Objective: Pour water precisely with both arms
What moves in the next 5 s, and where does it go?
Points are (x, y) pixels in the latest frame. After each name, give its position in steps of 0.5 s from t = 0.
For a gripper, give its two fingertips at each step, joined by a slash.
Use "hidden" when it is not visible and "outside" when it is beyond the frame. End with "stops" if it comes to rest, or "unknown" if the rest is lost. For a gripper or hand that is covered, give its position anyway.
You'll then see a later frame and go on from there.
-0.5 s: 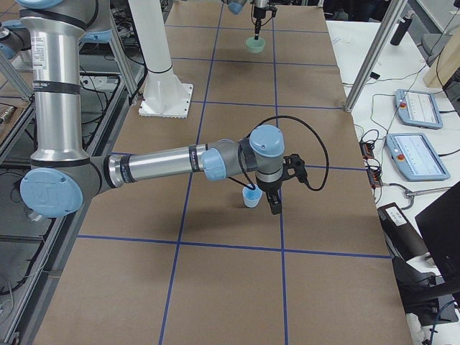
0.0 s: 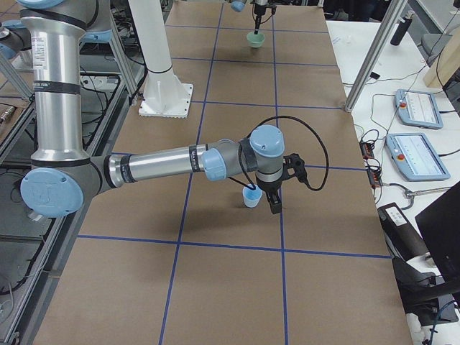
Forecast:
robot's left gripper: (256, 35)/(256, 35) (256, 34)/(255, 35) (263, 20)/(263, 25) (269, 4)/(267, 10) outside/(267, 3) outside outside stops
robot's right gripper: (267, 187)/(275, 210) (266, 187)/(274, 210) (266, 188)/(271, 210) (266, 187)/(271, 210) (261, 198)/(264, 223) (253, 207)/(256, 232) (253, 205)/(255, 230) (246, 207)/(248, 232) (246, 207)/(250, 231) (253, 197)/(258, 220) (256, 195)/(261, 217)

